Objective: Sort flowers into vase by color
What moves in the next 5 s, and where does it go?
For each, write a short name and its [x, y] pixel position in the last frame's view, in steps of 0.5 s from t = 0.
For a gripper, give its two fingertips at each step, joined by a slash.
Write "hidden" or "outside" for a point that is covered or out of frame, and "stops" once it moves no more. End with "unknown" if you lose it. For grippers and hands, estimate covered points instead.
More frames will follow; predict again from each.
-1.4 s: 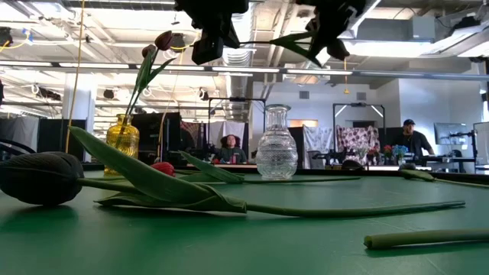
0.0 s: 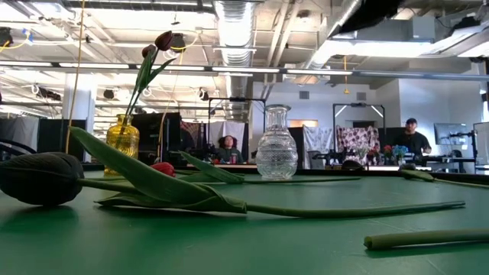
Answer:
red tulip with green leaves: hidden hidden hidden [138, 27] [140, 46] [143, 66] [145, 78] [146, 81] [146, 84] stops
robot's left gripper: outside [140, 0]/[140, 0] [134, 45]/[134, 45] [137, 59]/[137, 59] [138, 70]/[138, 70] [139, 74]/[139, 74] [142, 84]/[142, 84] [141, 85]/[142, 85] [142, 85]/[144, 84] [148, 82]/[150, 82] [144, 70]/[146, 70]
robot's right gripper: [340, 31]/[339, 34] [325, 54]/[324, 55] [314, 50]/[314, 51] stops

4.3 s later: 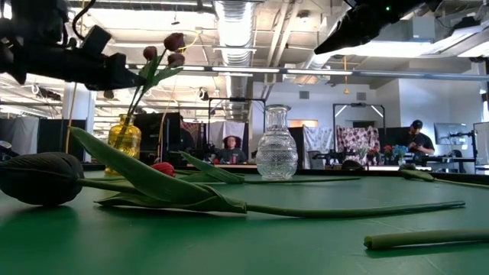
black tulip with spreading leaves: [172, 190] [172, 190] [172, 190] [172, 190] [172, 190] [172, 190] [172, 190] [172, 190] [170, 190] [170, 190] [218, 87]
tulip with long green stem: [96, 180] [96, 180] [96, 180] [96, 180] [96, 180] [96, 180] [96, 180] [96, 180] [96, 180] [96, 180] [53, 180]
robot's left gripper: [146, 83]/[148, 82] [147, 75]/[149, 75] [138, 67]/[139, 67] [133, 64]/[132, 60] [103, 76]/[100, 70] [78, 75]/[73, 69] [22, 77]/[15, 73] [0, 70]/outside [5, 64]/outside [5, 63]/outside [40, 39]/[32, 34]
robot's right gripper: [315, 51]/[314, 52] [315, 51]/[314, 52] [314, 50]/[314, 51] [318, 32]/[313, 39] [327, 67]/[317, 75] [311, 73]/[300, 84] [288, 84]/[277, 104] [262, 160]/[257, 168] [265, 195]/[266, 195] [270, 244]/[271, 240] [266, 74]/[266, 74]

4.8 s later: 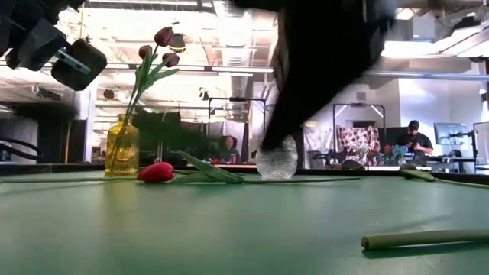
black tulip with spreading leaves: [183, 137] [269, 11] [276, 10] [280, 10] [280, 11] [277, 10] [274, 9] [270, 8] [272, 11] [280, 18] [288, 23]
robot's left gripper: [8, 61]/outside [98, 1]/outside outside outside outside outside outside outside outside outside outside
robot's right gripper: [261, 142]/[261, 142] [265, 7]/[265, 7] outside outside outside outside outside outside/[262, 16] outside outside/[267, 12] [269, 16]/[268, 21]

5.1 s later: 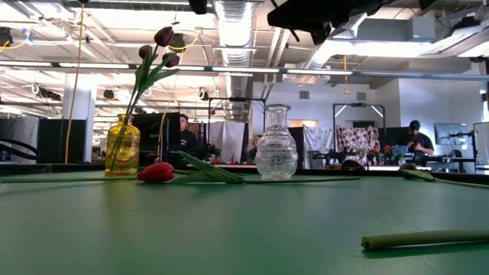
black tulip with spreading leaves: [289, 23] [293, 28] hidden hidden [251, 14] [253, 18] [256, 25] [257, 33] [263, 47] [260, 55] [257, 60]
robot's left gripper: outside outside outside outside outside [267, 33]/[267, 33] [265, 48]/[265, 48] [263, 53]/[263, 53] [261, 57]/[265, 52] [244, 64]/[247, 56] [214, 59]/[215, 52]
robot's right gripper: [269, 18]/[268, 20] [265, 13]/[265, 17] [264, 7]/[264, 11] [275, 32]/[274, 45] [321, 56]/[318, 65] [329, 50]/[327, 57] [330, 54]/[328, 60] [330, 54]/[328, 60] [330, 54]/[328, 60] [332, 73]/[333, 77] [373, 119]/[382, 119]

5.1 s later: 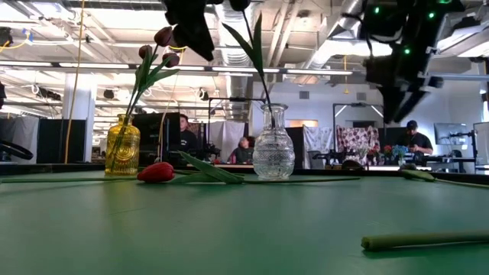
black tulip with narrow leaves: [428, 176] [428, 176] [428, 176] [419, 173] [371, 136] [312, 41] [294, 14] [278, 31] [277, 44] [289, 53] [298, 61]
robot's left gripper: [210, 59]/[210, 51] [195, 25]/[191, 14] [166, 20]/[160, 2] [156, 25]/[148, 8] [158, 25]/[150, 8] [181, 24]/[175, 9] [191, 26]/[187, 11] [190, 26]/[186, 10] [190, 26]/[185, 9] [188, 29]/[183, 13] [183, 37]/[178, 21]
robot's right gripper: [384, 123]/[394, 122] [423, 164]/[437, 162] [426, 177]/[441, 173] [427, 187]/[432, 186] [356, 137]/[356, 137] [309, 27]/[309, 28] [290, 5]/[290, 6] [278, 26]/[278, 26] [273, 36]/[273, 39] [285, 50]/[285, 60] [317, 46]/[314, 59]

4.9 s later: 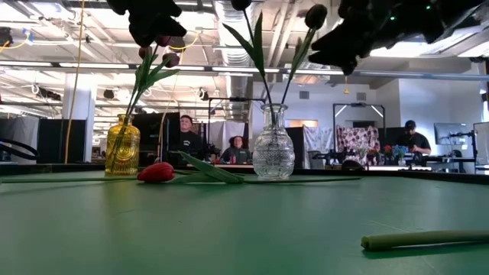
tulip with long green stem: [53, 180] [53, 180] [53, 180] [53, 180] [53, 180] [53, 180] [53, 181] [53, 155] [61, 77] [78, 38] [96, 17]
bright red tulip: [214, 175] [214, 175] [214, 175] [214, 175] [214, 175] [214, 175] [215, 175] [238, 176] [271, 177] stops
robot's left gripper: [185, 34]/[180, 18] [162, 61]/[157, 47] [85, 104]/[88, 89] [44, 155]/[52, 146] [47, 164]/[60, 161] [16, 187]/[34, 183] [23, 189]/[33, 188] [57, 174]/[57, 174] [110, 85]/[110, 85] [46, 39]/[46, 39] [113, 29]/[113, 29]
robot's right gripper: [310, 47]/[307, 59] [334, 51]/[330, 65] [359, 27]/[347, 48] [379, 25]/[362, 47] [398, 48]/[378, 67] [404, 55]/[382, 71] [400, 52]/[378, 68] [394, 43]/[373, 60] outside/[363, 6] outside [336, 6]/[319, 12]

